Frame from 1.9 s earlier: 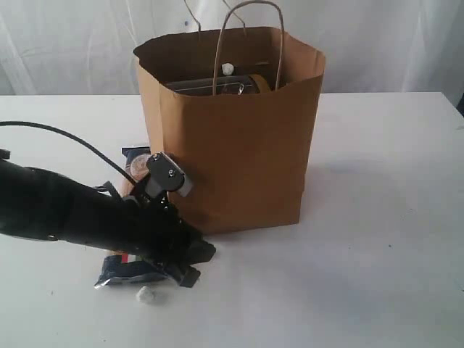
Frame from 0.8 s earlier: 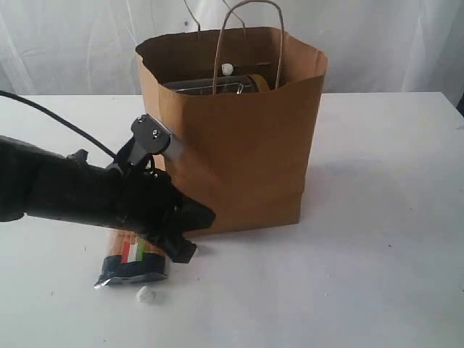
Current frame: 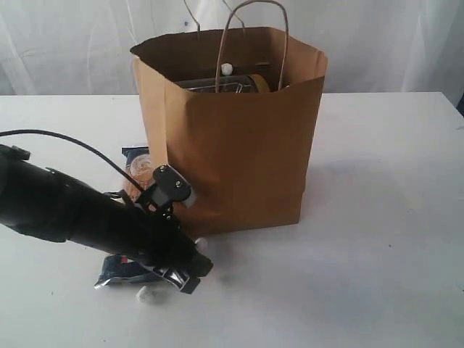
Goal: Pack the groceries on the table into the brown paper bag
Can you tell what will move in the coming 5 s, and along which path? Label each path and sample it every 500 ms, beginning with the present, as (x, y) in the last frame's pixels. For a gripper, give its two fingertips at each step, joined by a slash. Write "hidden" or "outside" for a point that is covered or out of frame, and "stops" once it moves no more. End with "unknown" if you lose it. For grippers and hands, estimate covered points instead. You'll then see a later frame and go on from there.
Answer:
robot's left gripper: (186, 221)/(209, 243) (199, 227)/(201, 228) (204, 201)/(206, 202) (204, 222)/(215, 230) (220, 227)/(222, 228) (231, 198)/(233, 199) (235, 197)/(258, 209) (241, 197)/(253, 203) (233, 193)/(242, 197) (182, 200)/(191, 205) (77, 11)/(88, 16)

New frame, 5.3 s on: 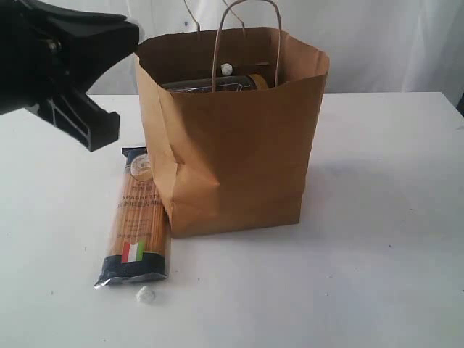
spaghetti packet: (138, 217) (138, 217) (138, 217) (138, 217) (138, 217) (138, 217) (138, 217) (138, 217) (138, 214) (137, 208) (136, 207)
small white lump: (137, 32) (151, 4) hidden hidden hidden hidden hidden hidden hidden hidden hidden
small white lump: (146, 294) (146, 294) (146, 294) (146, 294) (146, 294) (148, 293) (151, 291) (152, 289) (153, 288) hidden hidden
robot's left gripper: outside outside outside outside outside (142, 202)/(144, 205) (150, 238)/(174, 253) (153, 242)/(177, 253) (150, 235)/(180, 252) (158, 229)/(167, 234) (166, 233)/(172, 238)

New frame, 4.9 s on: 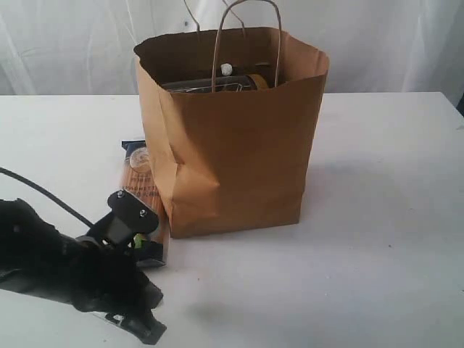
spaghetti packet: (136, 207) (136, 207) (136, 207) (136, 207) (136, 207) (136, 207) (136, 207) (136, 207) (136, 207) (136, 207) (126, 215)
robot's left gripper: (166, 242)/(172, 247) (118, 99)/(126, 104) outside outside outside outside outside (86, 110)/(105, 113) (102, 160)/(159, 160) (113, 164)/(169, 164) (127, 178)/(154, 178)

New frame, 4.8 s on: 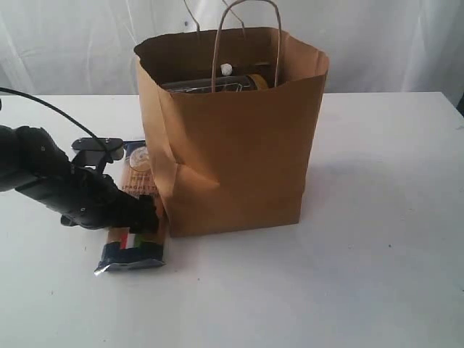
spaghetti packet: (136, 207) (111, 229) (85, 251) (48, 216) (70, 250) (77, 266) (77, 267) (72, 265) (47, 153) (41, 13) (160, 6)
robot's left gripper: (115, 173)/(170, 174) (87, 197)/(110, 200) (59, 234)/(81, 240) (23, 137)/(41, 142) (36, 218)/(46, 221) (49, 191)/(103, 207) (94, 166)/(139, 192) (110, 175)/(133, 188) (41, 71)/(68, 84) outside outside

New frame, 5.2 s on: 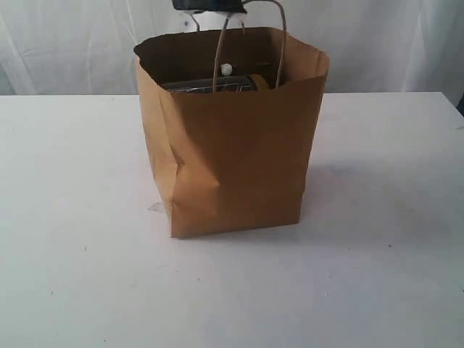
spaghetti packet: (207, 3) (226, 11) hidden (238, 6) hidden (254, 15) (270, 31) (258, 70) (253, 82) stops

